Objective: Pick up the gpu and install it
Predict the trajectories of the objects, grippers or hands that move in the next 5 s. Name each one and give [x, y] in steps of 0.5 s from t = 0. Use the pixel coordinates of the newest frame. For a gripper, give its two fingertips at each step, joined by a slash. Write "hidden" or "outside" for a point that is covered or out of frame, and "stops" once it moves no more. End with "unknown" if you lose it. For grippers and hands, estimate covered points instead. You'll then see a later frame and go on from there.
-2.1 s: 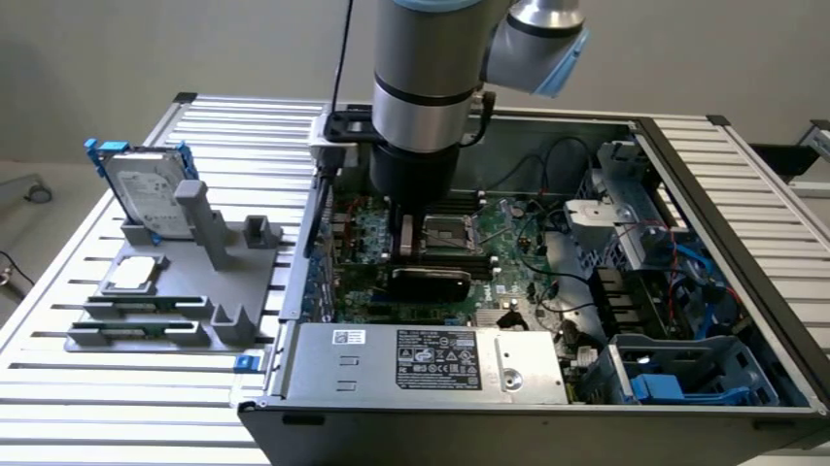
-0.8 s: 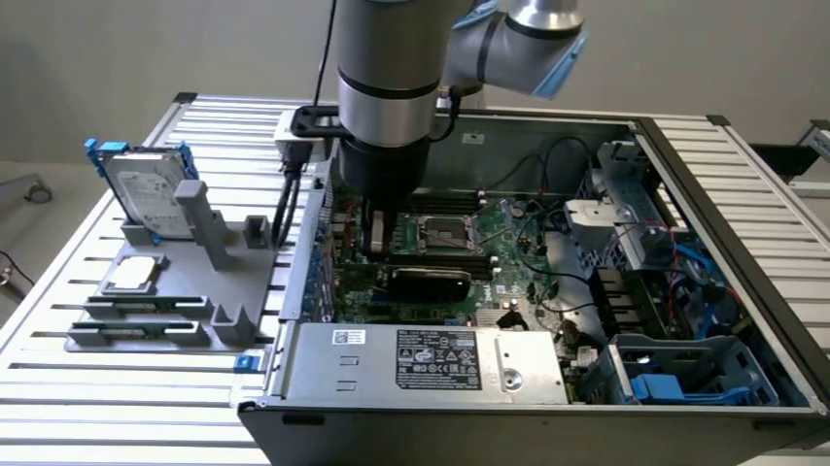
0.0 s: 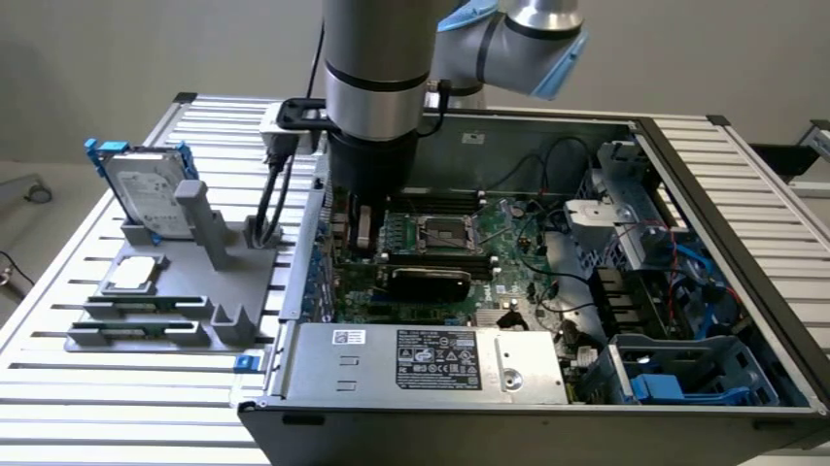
gripper: [364, 253]/[364, 253] [359, 250]/[359, 251] [354, 248]/[354, 249] [351, 248]/[351, 248] [349, 252]/[349, 253] [347, 252]/[347, 252] [346, 251]/[345, 252] [344, 250]/[344, 250] stops

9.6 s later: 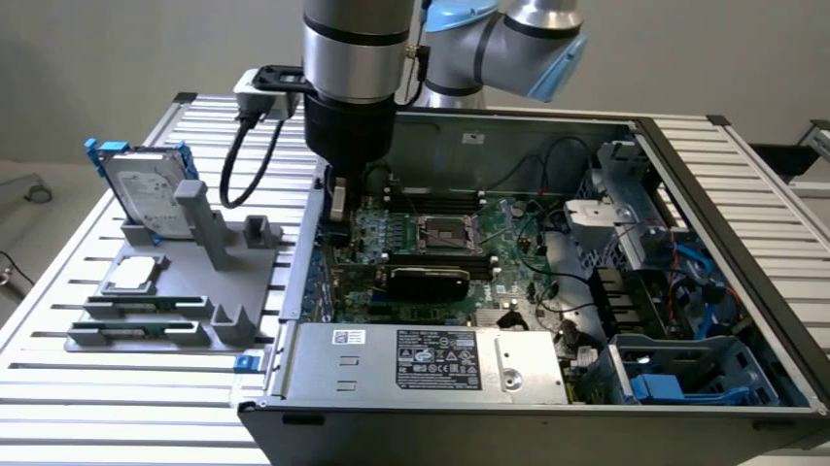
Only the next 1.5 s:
gripper: [341, 242]/[341, 242] [351, 242]/[351, 242] [365, 242]/[365, 242] [385, 242]/[385, 242]

